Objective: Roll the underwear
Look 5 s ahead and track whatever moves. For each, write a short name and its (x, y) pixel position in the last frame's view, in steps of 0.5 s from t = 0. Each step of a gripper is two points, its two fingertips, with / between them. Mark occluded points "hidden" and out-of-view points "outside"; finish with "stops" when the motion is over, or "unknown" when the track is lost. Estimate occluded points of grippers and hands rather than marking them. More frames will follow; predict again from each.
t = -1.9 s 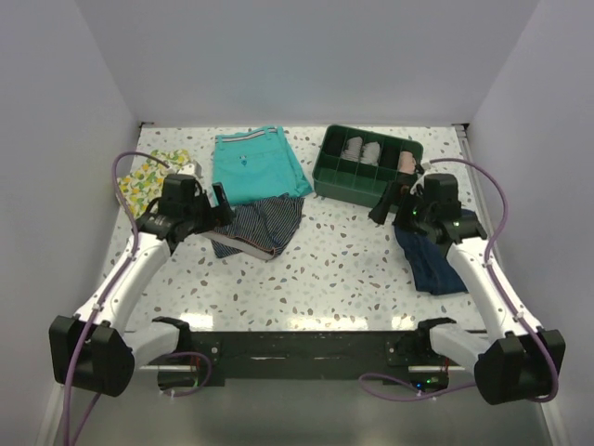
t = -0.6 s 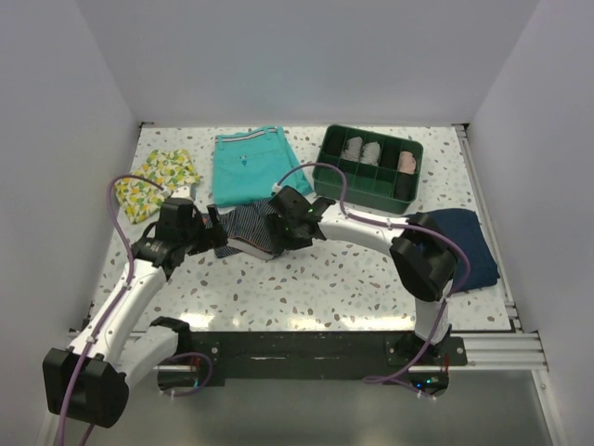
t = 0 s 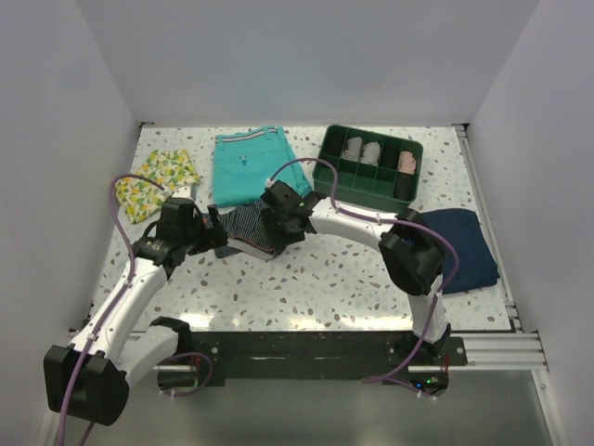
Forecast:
navy striped underwear: (257, 227) (257, 227) (257, 227) (266, 242) (273, 249) (285, 259) (287, 260) (289, 261) (298, 260) (317, 262) (327, 263)
robot's left gripper: (195, 244)/(226, 236) (196, 244)/(226, 235) (196, 243)/(226, 235) (196, 243)/(226, 235) (198, 243)/(229, 235) (210, 237)/(239, 231) (219, 238)/(247, 234) (200, 231)/(230, 222) (189, 228)/(220, 217) (197, 228)/(227, 219) (240, 226)/(268, 225)
robot's right gripper: (270, 246)/(286, 243) (273, 251)/(285, 248) (283, 250)/(283, 250) (288, 215)/(288, 215) (275, 204)/(275, 204) (336, 224)/(336, 224) (327, 218)/(353, 218) (281, 279)/(303, 273) (262, 292)/(284, 286) (306, 299)/(331, 292) (354, 275)/(381, 279)

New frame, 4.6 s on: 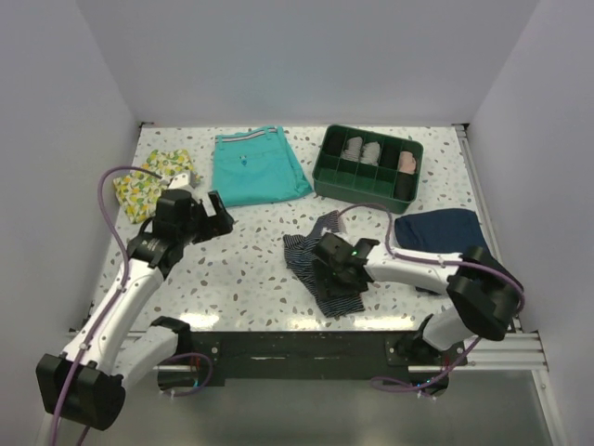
robot's left gripper: (202, 228)/(232, 219) (249, 224)/(277, 224) (280, 219)/(305, 222) (311, 236)/(333, 243) (299, 259)/(322, 263) (290, 288)/(315, 291) (266, 238)/(296, 238) (257, 230)/(283, 234) (263, 232)/(282, 236) (266, 233)/(282, 236) (270, 234)/(283, 236)
robot's right gripper: (323, 297)/(348, 292) (353, 270)/(380, 274) (329, 285)/(353, 288) (331, 290)/(354, 294) (335, 285)/(359, 289) (338, 274)/(364, 273) (341, 245)/(368, 244) (354, 250)/(377, 256) (364, 252)/(386, 259) stops

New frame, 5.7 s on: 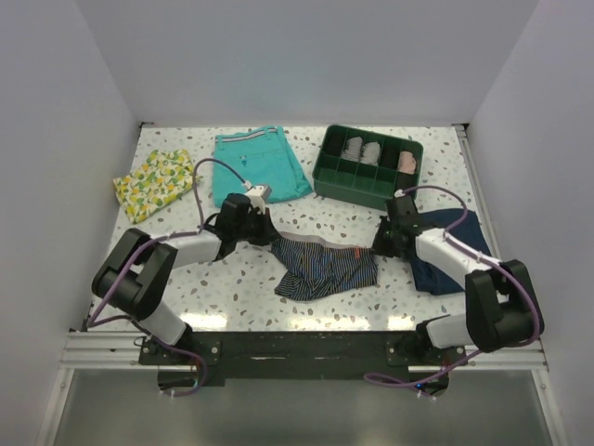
navy striped underwear: (325, 267) (316, 268) (307, 270) (299, 273) (298, 277) (297, 270) (297, 265) (298, 265) (299, 266) (298, 268) (296, 270)
robot's left gripper: (279, 235)/(279, 235) (266, 207)/(266, 207) (234, 220)/(234, 220) (229, 231)/(229, 231) (253, 226)/(253, 226) (234, 211)/(262, 208) (236, 245)/(260, 242) (234, 275)/(255, 269) (237, 283)/(256, 275) (233, 287)/(253, 278) (231, 287)/(252, 277)
robot's right gripper: (372, 250)/(372, 250) (374, 224)/(374, 224) (375, 217)/(375, 217) (360, 230)/(360, 230) (343, 228)/(343, 228) (346, 215)/(360, 217) (344, 251)/(344, 251) (340, 277)/(340, 277) (350, 287)/(350, 287) (331, 252)/(331, 252) (275, 243)/(275, 243)

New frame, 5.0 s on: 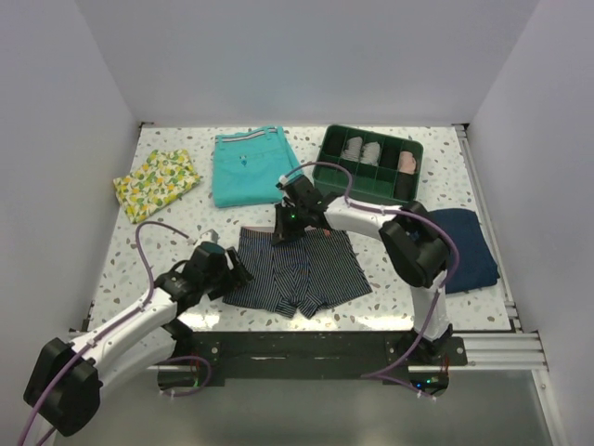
navy striped underwear: (296, 270) (295, 269) (293, 267) (292, 267) (292, 267) (291, 266) (288, 266) stops
robot's left gripper: (231, 287)/(252, 277) (231, 287)/(252, 277) (228, 286)/(250, 277) (221, 257)/(250, 247) (255, 238)/(282, 235) (259, 236)/(285, 233) (246, 236)/(272, 231) (234, 241)/(263, 237) (249, 202)/(277, 201) (244, 209)/(273, 208) (242, 214)/(271, 213)
robot's right gripper: (273, 243)/(273, 243) (259, 242)/(259, 242) (257, 233)/(257, 233) (270, 209)/(277, 209) (342, 250)/(342, 250) (343, 266)/(343, 266) (344, 270)/(344, 270) (332, 255)/(334, 255) (337, 240)/(350, 240) (317, 243)/(317, 243) (303, 231)/(303, 231)

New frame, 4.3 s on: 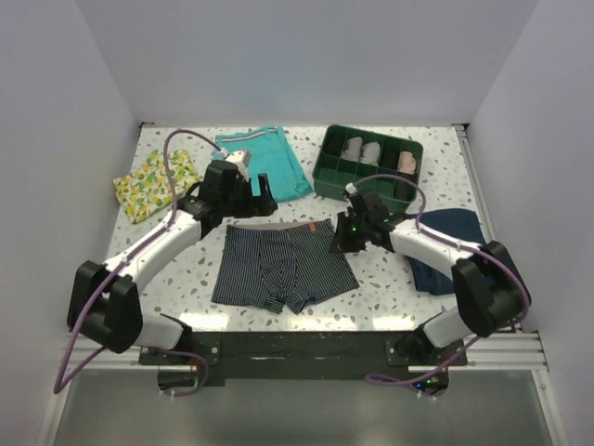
robot's left gripper: (248, 207)/(276, 206) (243, 213)/(271, 211) (245, 214)/(273, 213) (258, 212)/(284, 211) (306, 201)/(333, 204) (323, 215)/(351, 218) (325, 214)/(355, 216) (327, 215)/(347, 215) (324, 218)/(338, 218) (328, 217)/(338, 217) (330, 216)/(339, 216)
robot's right gripper: (330, 249)/(330, 249) (302, 231)/(302, 231) (305, 225)/(305, 225) (315, 202)/(324, 203) (365, 247)/(376, 250) (366, 264)/(379, 267) (361, 268)/(386, 272) (361, 269)/(384, 273) (360, 271)/(379, 274) (357, 271)/(375, 274) (353, 273)/(367, 276)

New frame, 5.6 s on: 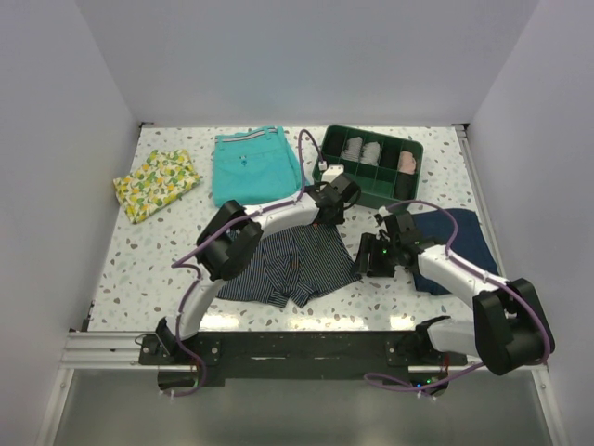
navy striped underwear: (287, 260) (287, 260) (288, 259) (292, 255) (296, 251) (285, 252) (280, 251) (275, 252) stops
robot's left gripper: (329, 218)/(337, 218) (331, 218)/(334, 218) (333, 218)/(333, 218) (341, 205)/(341, 205) (335, 198)/(335, 198) (313, 196)/(313, 196) (292, 198)/(292, 198) (275, 198)/(275, 198) (264, 206)/(264, 206) (256, 209)/(256, 209) (251, 216)/(251, 216)
robot's right gripper: (351, 271)/(366, 274) (352, 272)/(359, 273) (356, 271)/(356, 271) (360, 266)/(360, 266) (349, 256)/(349, 256) (320, 258)/(320, 258) (292, 259)/(292, 259) (271, 263)/(271, 263) (260, 267)/(260, 267) (252, 267)/(252, 267) (250, 268)/(250, 268)

